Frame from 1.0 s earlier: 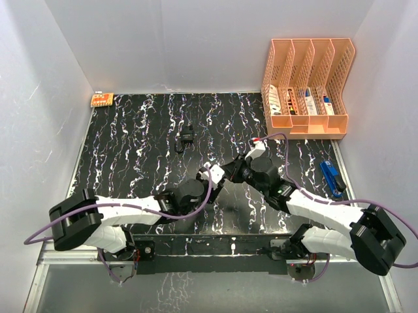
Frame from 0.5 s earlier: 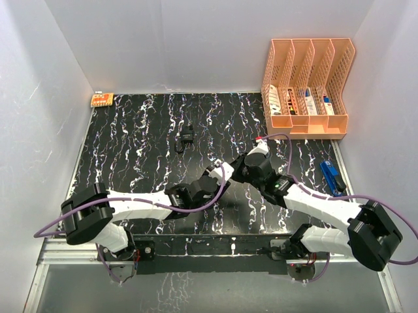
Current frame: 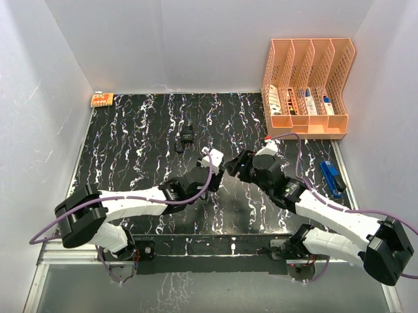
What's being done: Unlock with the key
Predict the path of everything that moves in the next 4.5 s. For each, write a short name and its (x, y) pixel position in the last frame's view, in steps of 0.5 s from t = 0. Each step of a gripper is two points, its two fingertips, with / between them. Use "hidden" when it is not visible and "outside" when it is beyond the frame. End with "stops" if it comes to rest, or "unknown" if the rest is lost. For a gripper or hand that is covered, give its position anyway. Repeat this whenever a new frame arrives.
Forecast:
orange padlock with key: hidden hidden (212, 163) (211, 160) (200, 162) (195, 164) (203, 165) (211, 166) (216, 167) (216, 167)
left gripper: (221, 169)/(220, 179) (217, 165)/(217, 176) (213, 161)/(214, 172) (212, 158)/(214, 169) (204, 152)/(207, 165) (202, 149)/(206, 164) (212, 148)/(215, 166) (221, 148)/(224, 168) (217, 151)/(219, 171) (192, 160)/(192, 176)
right gripper: (230, 174)/(225, 165) (224, 177)/(222, 168) (219, 181)/(218, 171) (217, 179)/(216, 169) (221, 176)/(217, 165) (226, 175)/(219, 164) (232, 179)/(225, 167) (238, 183)/(230, 170) (242, 185)/(234, 171) (244, 185)/(236, 170)

